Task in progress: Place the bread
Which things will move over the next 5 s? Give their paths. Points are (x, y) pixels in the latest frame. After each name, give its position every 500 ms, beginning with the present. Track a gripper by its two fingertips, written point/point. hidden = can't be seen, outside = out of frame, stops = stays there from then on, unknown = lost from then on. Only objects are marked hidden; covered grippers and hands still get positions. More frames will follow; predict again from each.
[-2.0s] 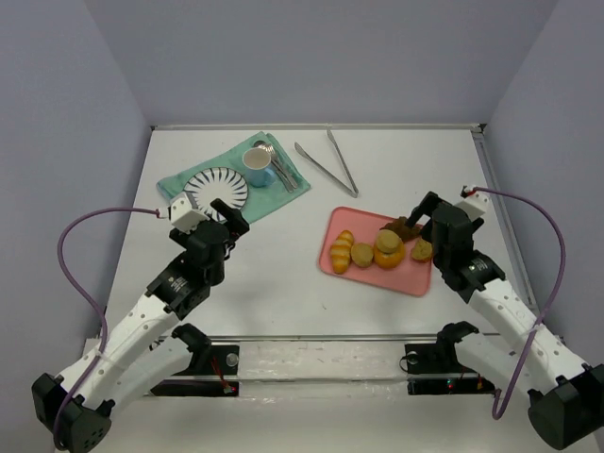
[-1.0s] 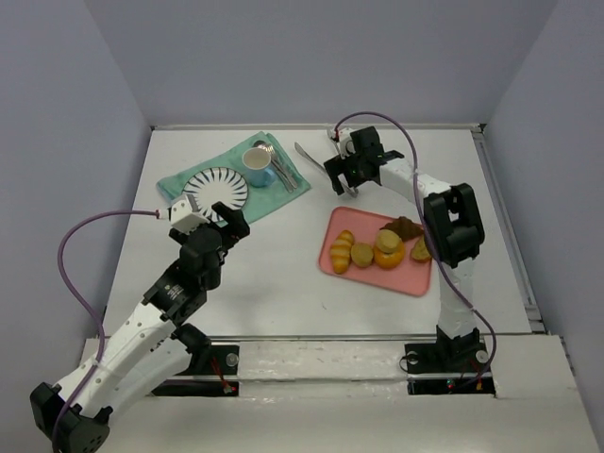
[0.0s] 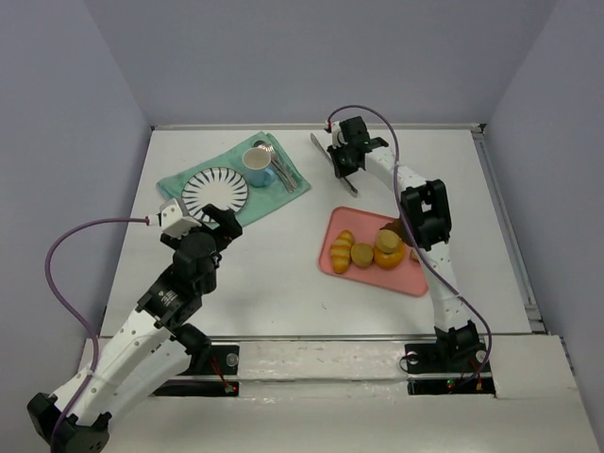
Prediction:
metal tongs: (336, 164) (368, 163) (396, 209) (406, 240) (405, 249) (404, 254) (398, 251) (319, 221) (252, 178) (243, 197) (251, 177)
small round bread: (388, 241) (388, 241) (388, 241) (388, 241) (388, 241) (388, 240) (378, 235) (283, 206) (220, 166) (218, 190) (215, 190)
robot's left gripper: (201, 227)/(229, 210) (202, 218)/(231, 202) (211, 210)/(242, 198) (210, 209)/(239, 196) (212, 210)/(242, 197) (212, 210)/(242, 197) (212, 210)/(242, 197) (210, 210)/(240, 197) (202, 216)/(229, 200) stops
robot's right gripper: (339, 175)/(341, 174) (364, 173)/(366, 172) (394, 229)/(403, 229) (402, 252)/(420, 253) (401, 257)/(420, 258) (400, 263)/(420, 264) (405, 260)/(414, 260) (327, 236)/(334, 232) (257, 187)/(263, 185) (246, 210)/(258, 204) (250, 189)/(264, 182)

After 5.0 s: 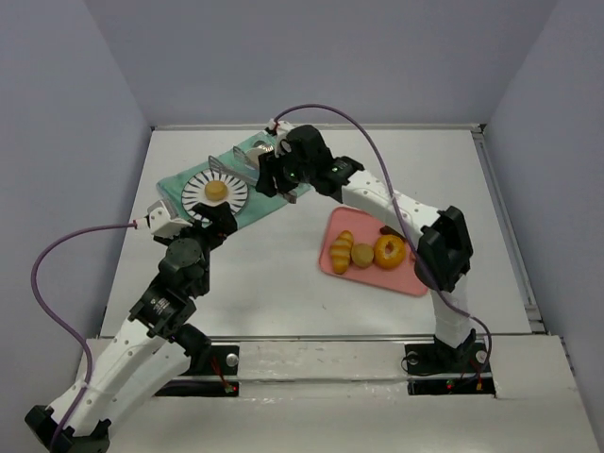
metal tongs: (252, 176) (347, 230) (369, 257) (372, 263) (340, 232) (295, 213) (256, 209) (248, 207) (271, 251) (270, 282) (270, 284)
small round bread: (361, 255) (361, 255) (363, 254) (355, 245) (315, 209) (262, 197) (219, 204) (201, 209) stops
robot's right gripper: (257, 189)/(271, 181) (347, 238)/(366, 235) (379, 277)/(399, 276) (381, 279)/(393, 278) (363, 244)/(374, 242) (270, 211)/(277, 206) (243, 219)/(252, 212) (251, 208)/(259, 201) (288, 272)/(292, 259) (278, 293)/(282, 268) (299, 229)/(325, 212)

